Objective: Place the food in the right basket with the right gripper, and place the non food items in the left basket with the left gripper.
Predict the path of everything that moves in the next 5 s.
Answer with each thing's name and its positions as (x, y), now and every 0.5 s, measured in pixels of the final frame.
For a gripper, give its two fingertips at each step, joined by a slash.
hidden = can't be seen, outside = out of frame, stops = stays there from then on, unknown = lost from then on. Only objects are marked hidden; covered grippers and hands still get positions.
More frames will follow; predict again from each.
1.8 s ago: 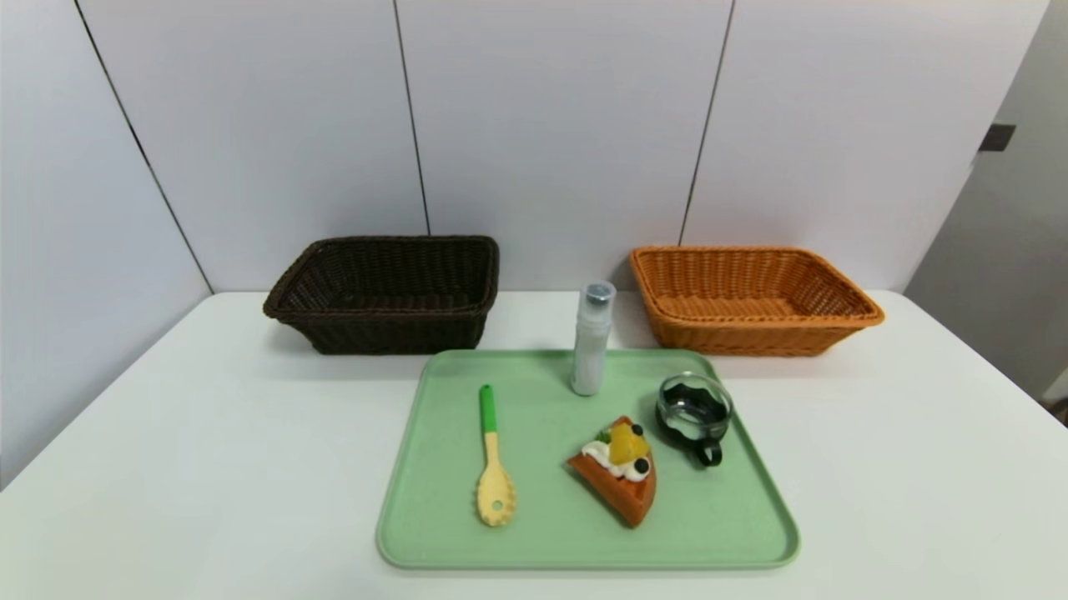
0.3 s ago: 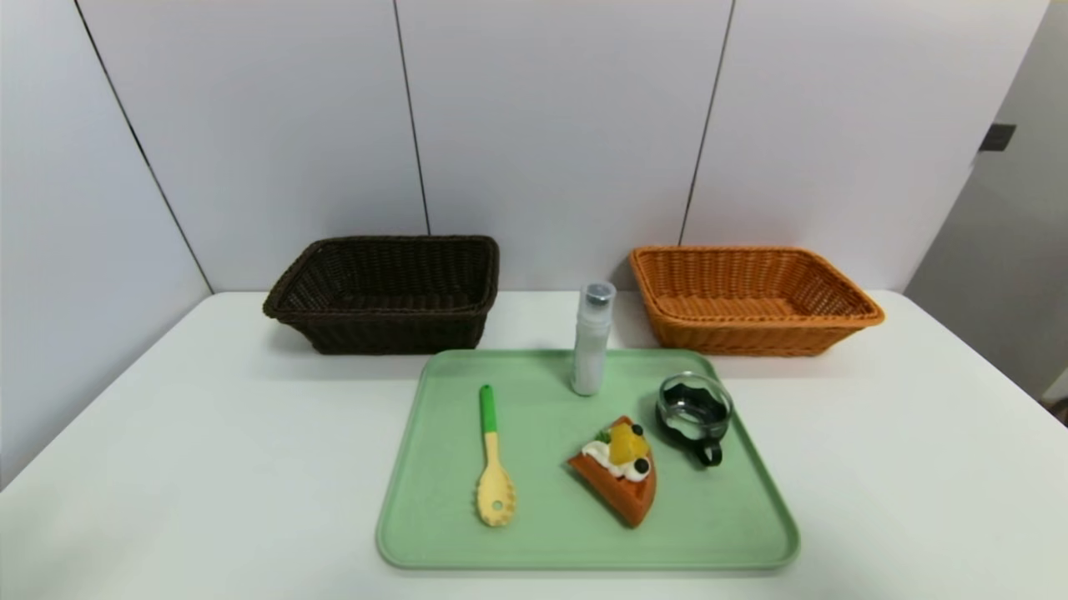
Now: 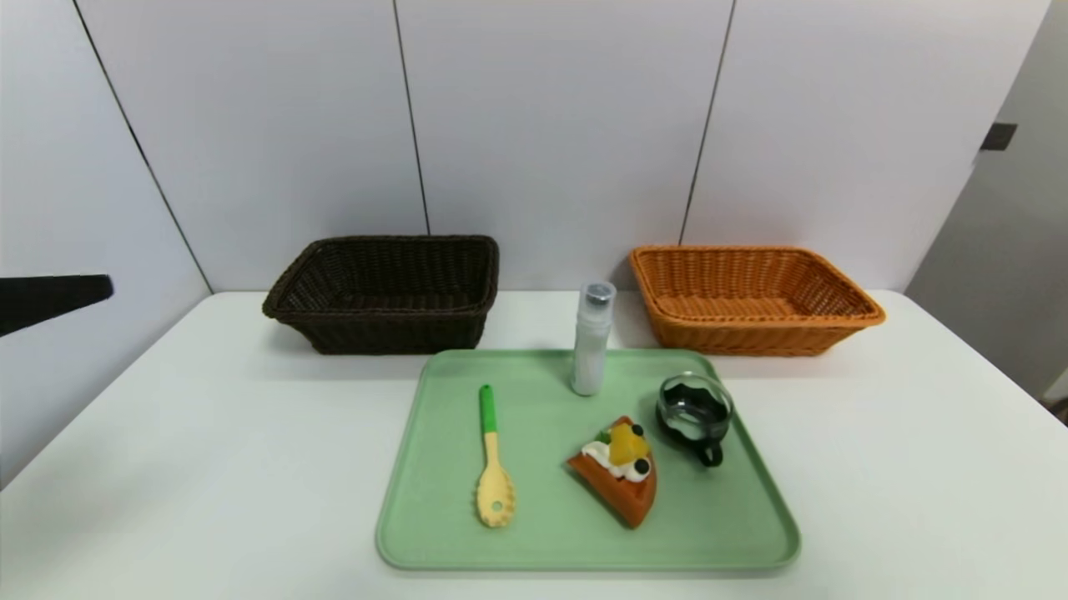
waffle slice with fruit and cream: (619, 472) (619, 472) (619, 472) (619, 472) (619, 472) (619, 472) (619, 472) (619, 472) (619, 482) (657, 417) (694, 353)
robot's left gripper: (14, 291)/(117, 283) (174, 322)/(261, 325) (246, 330)/(331, 318) (289, 353)/(377, 343) (289, 363)/(380, 367) (318, 374)/(404, 380) (333, 365)/(418, 370) (343, 363)/(427, 368) (343, 362)/(427, 367) (340, 362)/(424, 366) (335, 369)/(420, 374)
robot's right gripper: outside (717, 287)/(828, 356) (639, 377)/(757, 427) (615, 439)/(735, 468) (599, 449)/(708, 470) (576, 445)/(675, 466) (572, 451)/(665, 471) (580, 454)/(664, 472) (596, 462)/(641, 471) (598, 465)/(647, 476) (652, 378)/(700, 395)

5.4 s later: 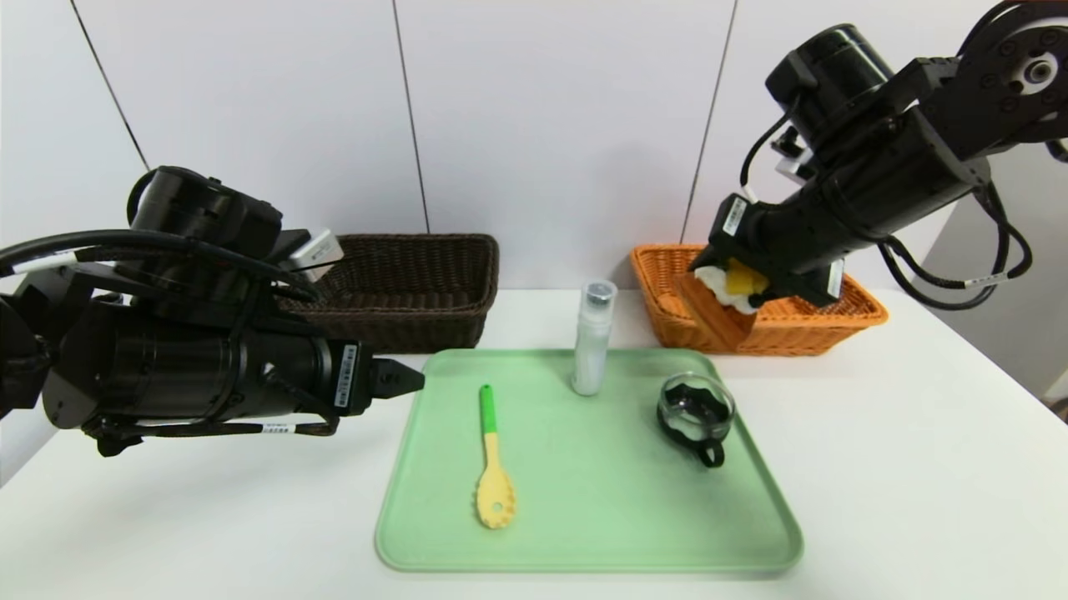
waffle slice with fruit and cream: (724, 302) (728, 252) (741, 260) (740, 279) (734, 288) (727, 292) stops
robot's left gripper: (333, 374)/(418, 379) (334, 376)/(418, 382) (340, 379)/(425, 387) (340, 383)/(425, 392) (342, 383)/(426, 393) (342, 383)/(426, 392) (345, 359)/(429, 364) (362, 357)/(446, 364) (376, 355)/(460, 365) (388, 360)/(473, 372) (392, 363)/(478, 376)
robot's right gripper: (700, 274)/(738, 296) (717, 226)/(746, 250) (736, 237)/(760, 261) (730, 262)/(753, 284) (729, 274)/(752, 295) (723, 271)/(760, 305) (724, 246)/(770, 286) (692, 153)/(749, 203) (707, 194)/(793, 213) (733, 261)/(831, 268) (731, 343)/(840, 365)

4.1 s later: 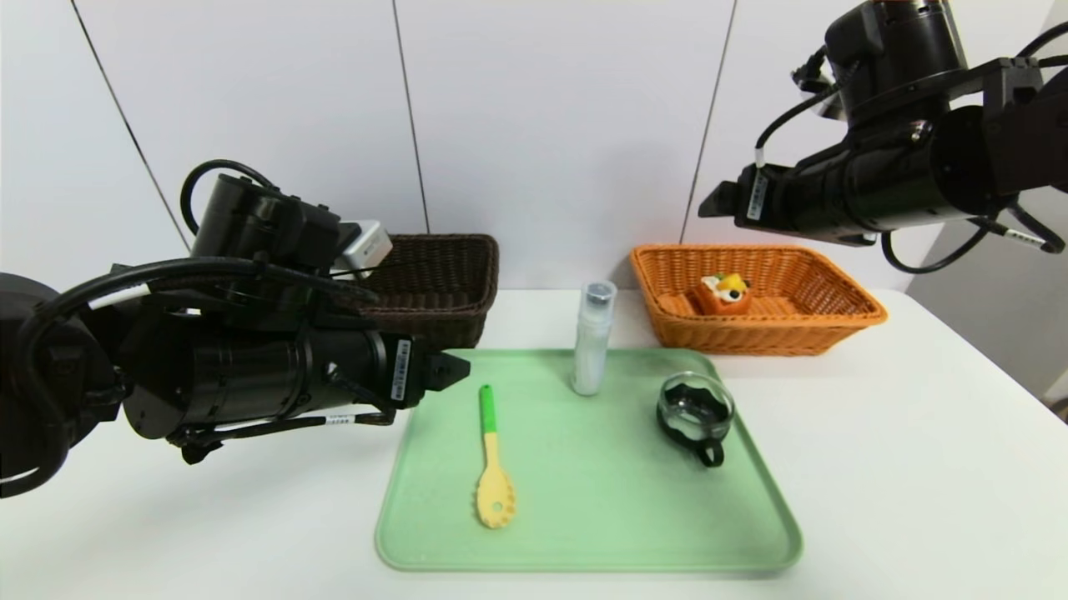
robot's left gripper: (380, 356)/(465, 366) (391, 360)/(476, 373) (392, 363)/(477, 376) (391, 365)/(476, 376) (390, 365)/(476, 376) (390, 365)/(476, 376) (390, 364)/(476, 375) (391, 367)/(477, 378) (392, 368)/(478, 379) stops
robot's right gripper: (710, 215)/(799, 228) (739, 273)/(842, 283) (726, 366)/(835, 386) (708, 394)/(810, 409) (694, 385)/(793, 401) (638, 340)/(732, 350) (618, 362)/(715, 354) (591, 362)/(677, 343) (573, 376)/(655, 352) (558, 375)/(637, 353) (556, 368)/(632, 348)

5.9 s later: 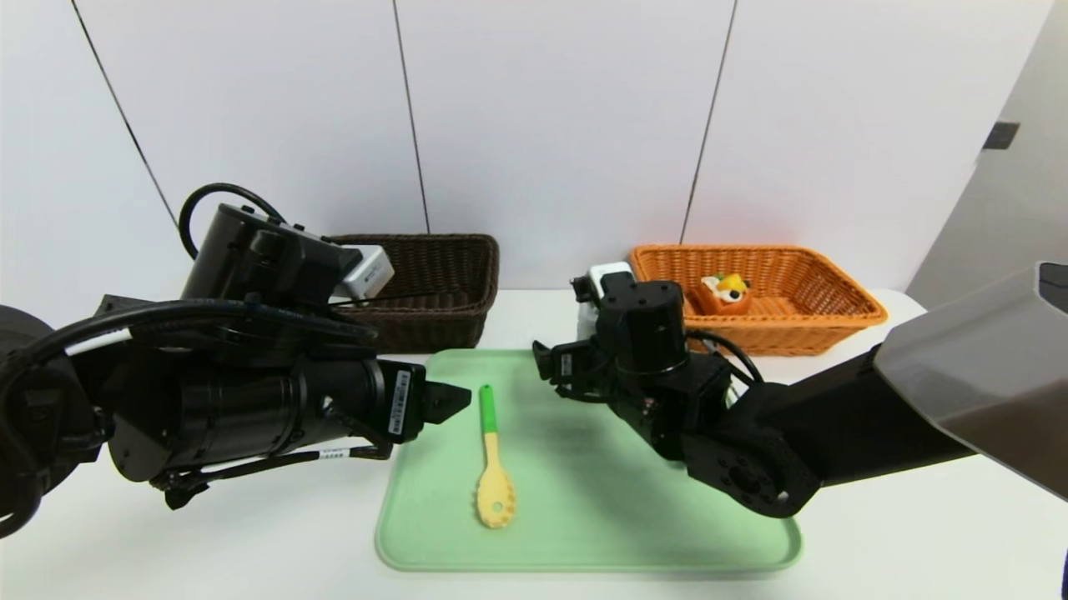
white translucent bottle: (592, 338) (588, 337) (582, 284) (575, 227) (557, 181) (507, 187) (471, 226) (457, 251) (463, 263) (469, 276) (471, 280)
robot's left gripper: (379, 380)/(465, 394) (378, 380)/(465, 393) (380, 381)/(466, 394) (378, 389)/(464, 404) (368, 403)/(454, 420) (367, 406)/(453, 423) (365, 417)/(452, 436) (368, 421)/(454, 442) (372, 423)/(457, 444) (375, 422)/(460, 443) (377, 408)/(463, 428)
robot's right gripper: (542, 346)/(614, 332) (564, 341)/(597, 334) (565, 335)/(591, 330) (567, 280)/(595, 274) (527, 185)/(558, 181) (476, 192)/(504, 189) (446, 219)/(472, 216) (439, 250)/(464, 245) (439, 253)/(465, 247) (428, 259)/(481, 247) (475, 238)/(539, 220)

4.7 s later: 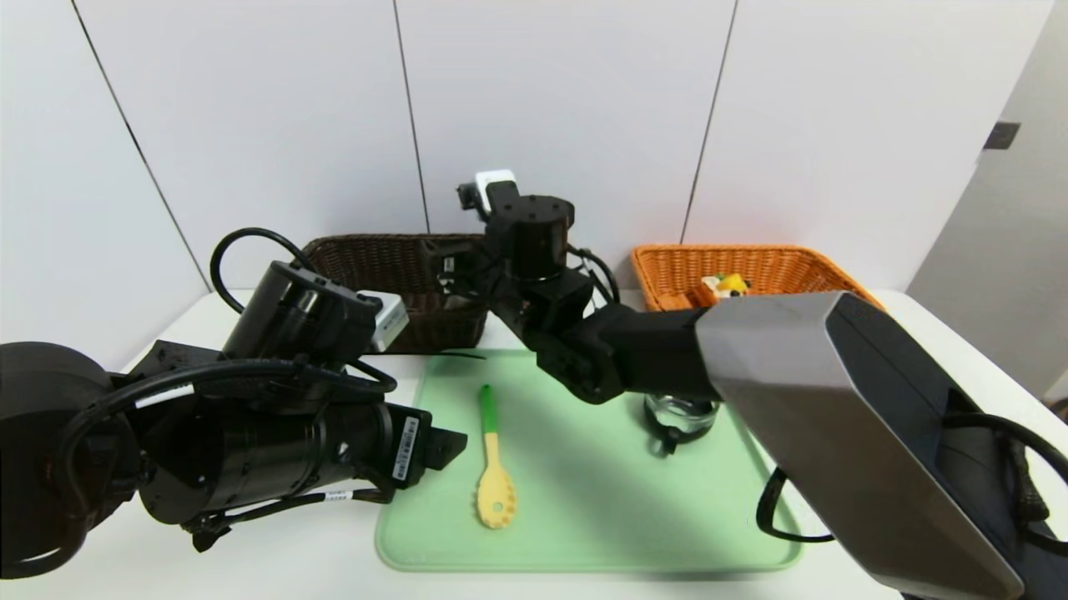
robot's left gripper: (375, 417)/(461, 437) (381, 395)/(468, 414) (393, 376)/(485, 397) (430, 376)/(534, 385) (448, 393)/(543, 399) (441, 401)/(528, 404) (441, 408)/(526, 413) (443, 414)/(528, 420) (450, 425)/(534, 428) stops
robot's right gripper: (430, 241)/(489, 230) (497, 215)/(564, 197) (570, 162)/(648, 157) (729, 287)/(823, 275) (849, 325)/(960, 321) (916, 418)/(1034, 411) (932, 455)/(1052, 446) (932, 466)/(1052, 456) (935, 469)/(1055, 459) (932, 470)/(1053, 460) (928, 471)/(1047, 460)

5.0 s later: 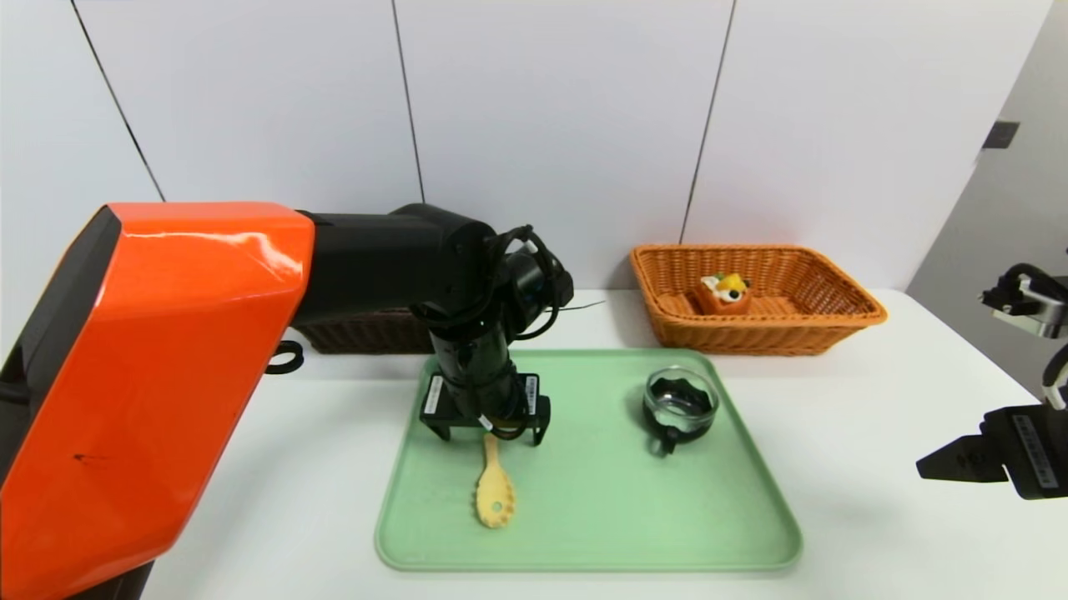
yellow pasta spoon with green handle: (492, 462) (492, 462) (486, 453) (503, 436) (585, 347) (537, 239) (451, 178) (381, 197) (339, 225) (346, 250) (353, 267)
robot's left gripper: (451, 433)/(534, 435) (470, 433)/(513, 434) (488, 424)/(493, 423) (507, 411)/(512, 411) (601, 334)/(607, 334) (556, 182)/(561, 181) (433, 153)/(437, 151) (370, 179)/(375, 176) (326, 205)/(329, 203) (332, 231)/(335, 229) (340, 245)/(344, 243)
robot's right gripper: (928, 471)/(1047, 460) (926, 472)/(1045, 460) (921, 472)/(1038, 459) (921, 476)/(1037, 462) (924, 480)/(1041, 466) (929, 488)/(1046, 472) (930, 487)/(1047, 469) (937, 490)/(1055, 472) (948, 485)/(1066, 462) (931, 447)/(1049, 426) (933, 447)/(1051, 427)

